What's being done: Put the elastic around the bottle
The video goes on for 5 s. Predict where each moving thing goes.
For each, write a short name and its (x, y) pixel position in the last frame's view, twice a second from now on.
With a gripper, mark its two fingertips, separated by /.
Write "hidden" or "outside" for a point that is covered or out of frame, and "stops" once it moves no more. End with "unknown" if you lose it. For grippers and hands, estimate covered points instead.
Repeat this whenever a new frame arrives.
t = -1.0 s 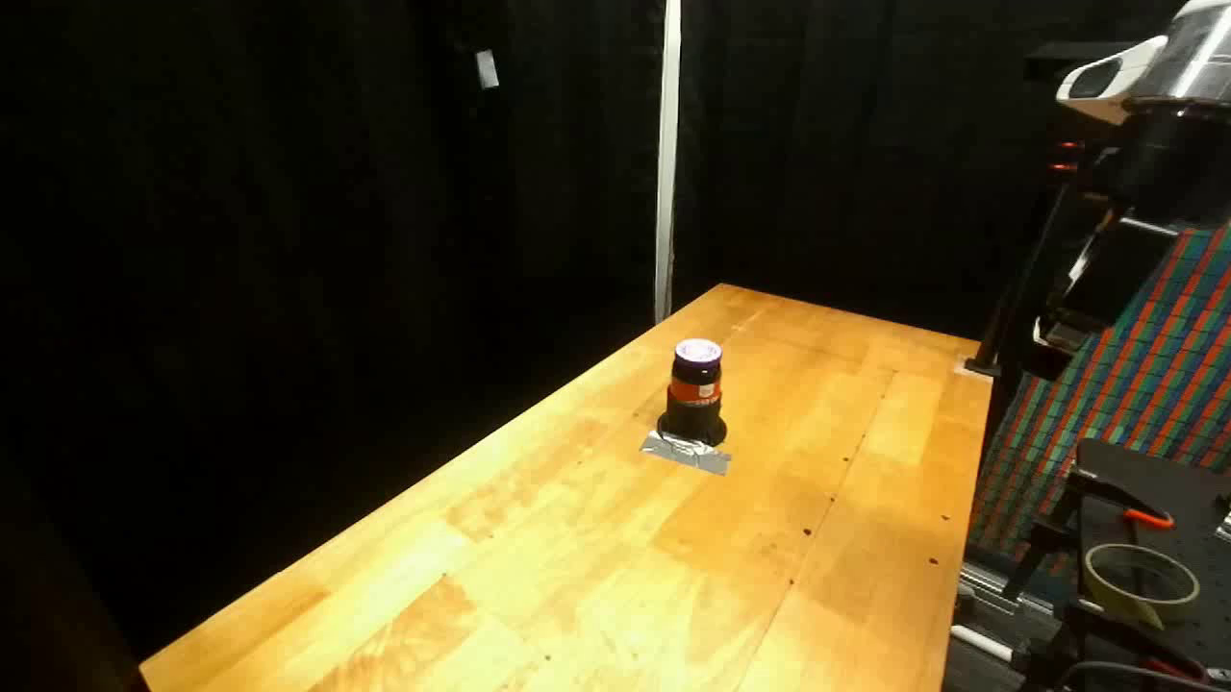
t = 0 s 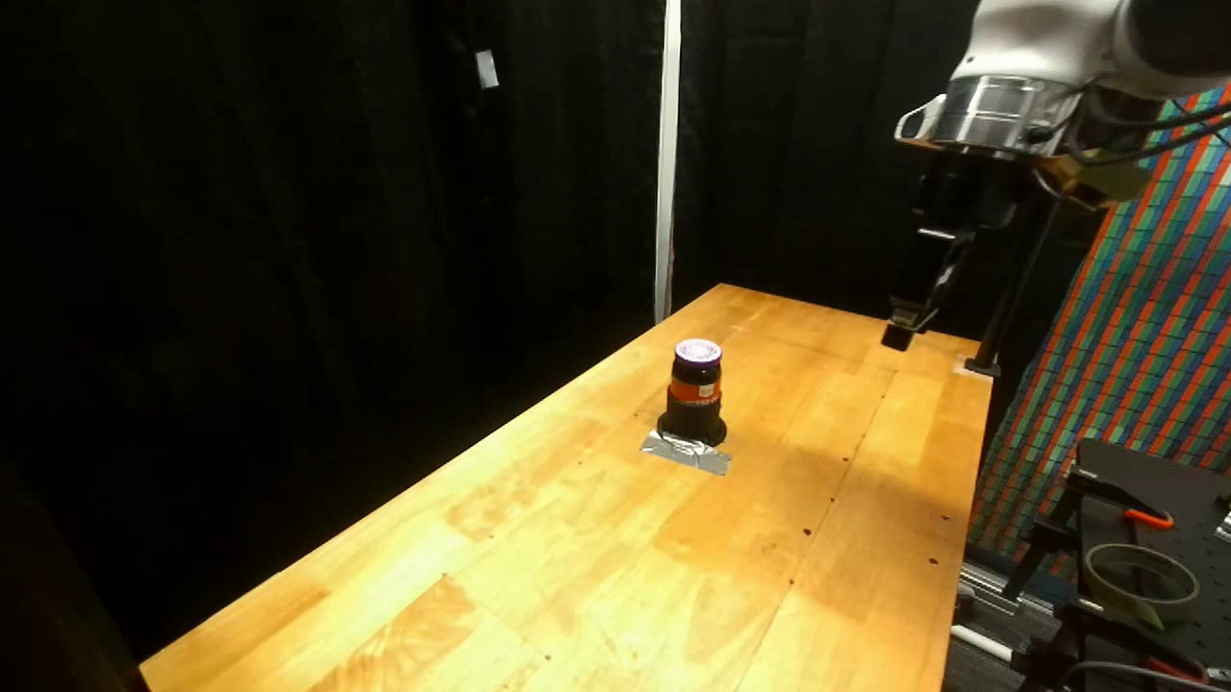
thin rubber band: (898, 333) (803, 336) (708, 340) (673, 341) (665, 352) (661, 358) (656, 357) (670, 363) (676, 364) (693, 369) (706, 375)
gripper: (913, 329)/(894, 346) (794, 339)/(776, 360) (718, 330)/(703, 358) (682, 328)/(666, 355) (676, 340)/(660, 367) (677, 349)/(660, 376) (669, 343)/(650, 371) (685, 349)/(665, 378) (689, 351)/(669, 380) (708, 358)/(690, 388) (721, 360)/(704, 391)

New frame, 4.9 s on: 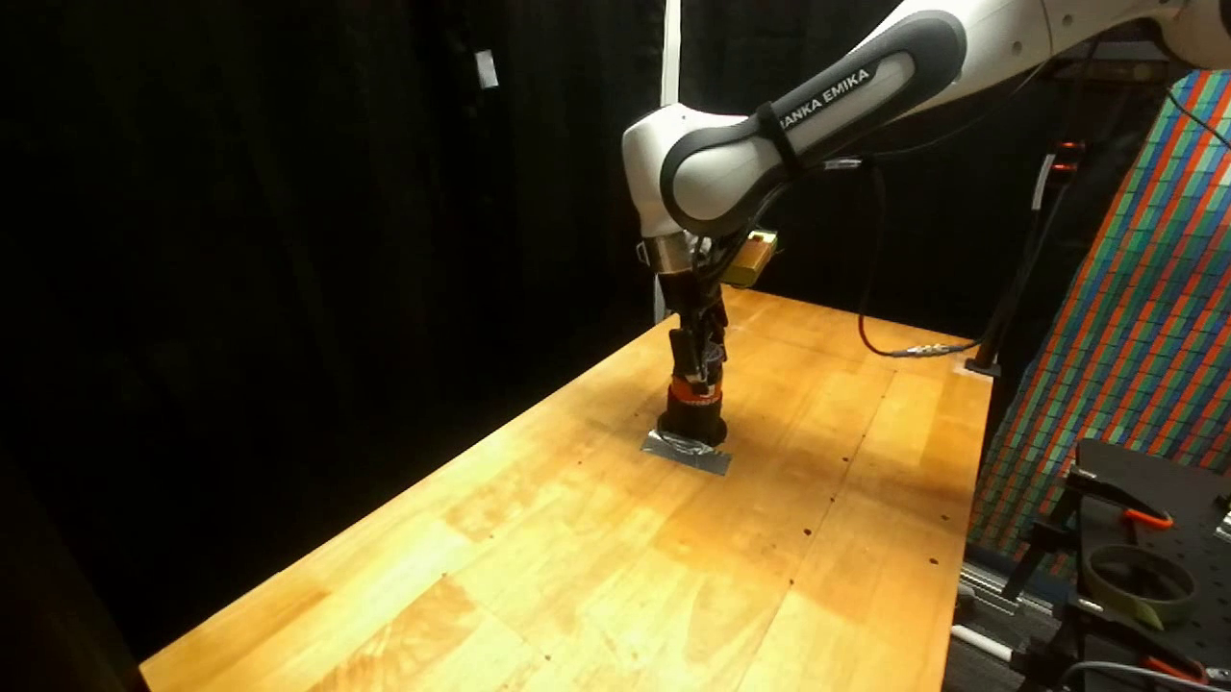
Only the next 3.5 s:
gripper: (720, 360)/(703, 391) (731, 370)/(715, 404) (742, 382)/(727, 414) (762, 383)/(758, 393) (726, 332)/(722, 336) (702, 330)/(698, 334) (748, 317)/(726, 340) (782, 238)/(738, 273)

